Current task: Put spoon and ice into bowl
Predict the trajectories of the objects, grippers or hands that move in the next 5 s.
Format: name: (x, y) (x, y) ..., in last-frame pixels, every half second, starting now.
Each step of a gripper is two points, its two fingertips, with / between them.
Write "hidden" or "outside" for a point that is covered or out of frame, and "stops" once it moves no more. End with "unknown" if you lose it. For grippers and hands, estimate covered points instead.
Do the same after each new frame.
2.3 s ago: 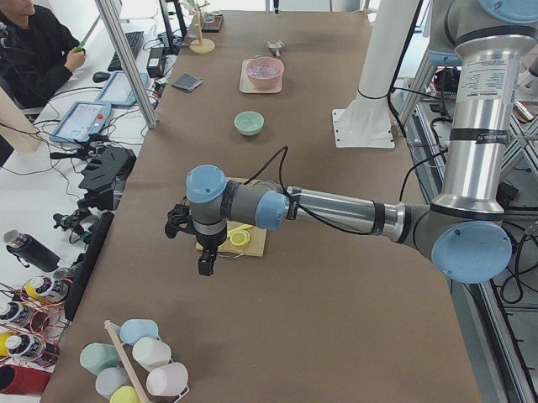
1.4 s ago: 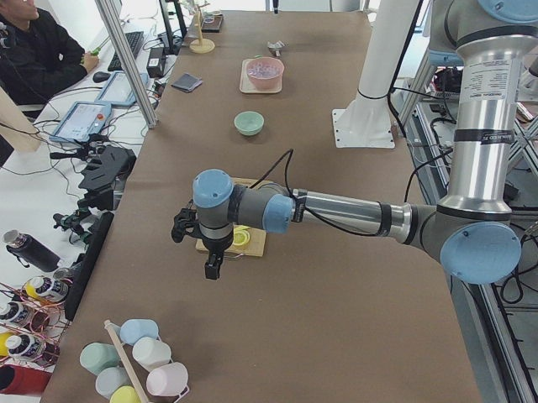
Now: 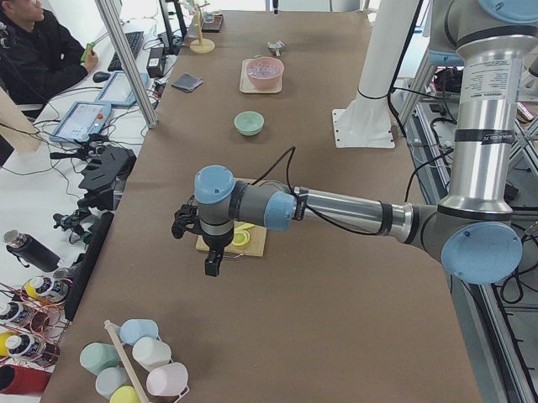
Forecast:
robot's left gripper: (216, 273)/(225, 245) (216, 272)/(225, 245) (212, 265)/(222, 238) (199, 238)/(212, 213) (209, 207)/(217, 185) (220, 194)/(226, 176) (230, 191)/(236, 175) (232, 192)/(238, 179) (232, 193)/(238, 180) (229, 196)/(236, 184) (229, 199)/(235, 188)
robot's right gripper: (278, 15)/(279, 9) (278, 15)/(278, 8) (277, 15)/(277, 8) (271, 12)/(271, 6) (267, 11)/(266, 5) (267, 11)/(266, 5) (265, 10)/(264, 5) (263, 10)/(263, 5) (261, 13)/(261, 8) (258, 14)/(259, 10) (257, 16)/(257, 11)

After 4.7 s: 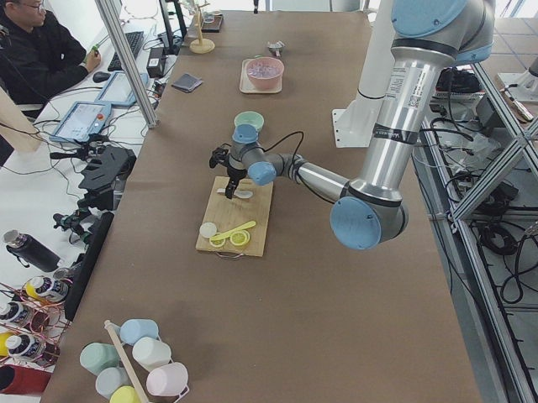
white spoon: (236, 193) (236, 193) (227, 183) (216, 172) (213, 161) (212, 159) (212, 159) (211, 159) (211, 159) (211, 159) (212, 154)
robot's left gripper: (229, 198)/(235, 186) (230, 197)/(234, 190) (226, 191)/(228, 188) (211, 174)/(213, 171) (207, 163)/(209, 160) stops
robot's right gripper: (257, 15)/(258, 10) (256, 16)/(257, 11) (256, 15)/(256, 10) (252, 23)/(254, 18) (255, 44)/(256, 38) (258, 62)/(257, 55) (254, 70)/(252, 61) (252, 73)/(250, 64) (252, 75)/(250, 66) stops

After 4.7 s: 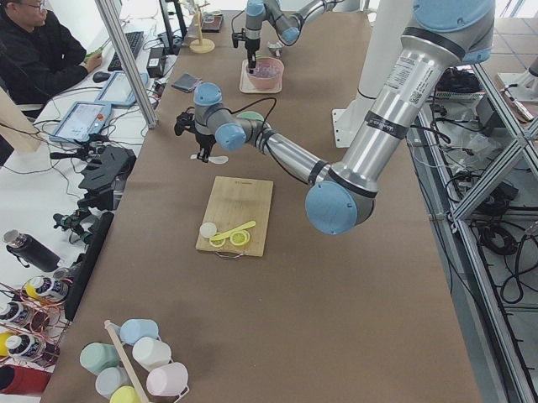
white spoon: (211, 159) (212, 150) (214, 142) (225, 127) (235, 115) (241, 122) stops
clear ice cube: (253, 71) (252, 66) (251, 60) (251, 58) (250, 56) (248, 63) (250, 81) (253, 104) (252, 115) (251, 123) (250, 127)
robot's left gripper: (205, 162)/(207, 158) (205, 161)/(207, 157) (209, 145)/(211, 141) (224, 121)/(225, 117) (232, 117)/(232, 114) (228, 122)/(231, 109) (192, 147)/(202, 129) (186, 155)/(197, 137) (188, 161)/(199, 142) (185, 170)/(198, 153) (189, 199)/(202, 181)
robot's right gripper: (251, 74)/(250, 69) (250, 72)/(250, 70) (251, 61)/(250, 59) (251, 56)/(251, 53) (249, 56)/(249, 53) (248, 62)/(248, 60) (240, 87)/(240, 85) (249, 106)/(250, 103) (253, 111)/(254, 107) (251, 95)/(254, 88) (262, 55)/(260, 45)

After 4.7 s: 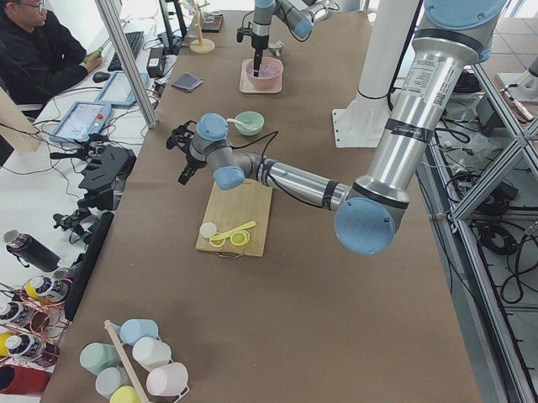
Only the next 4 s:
robot's left gripper: (184, 180)/(197, 162) (192, 211)/(204, 192) (192, 249)/(205, 227) (201, 273)/(210, 246) (212, 273)/(220, 245) (228, 281)/(234, 252) (230, 282)/(235, 253) stops
robot's right gripper: (254, 80)/(257, 71) (264, 41)/(260, 32) (265, 18)/(261, 11) (267, 15)/(266, 9) (270, 14)/(269, 8) stops

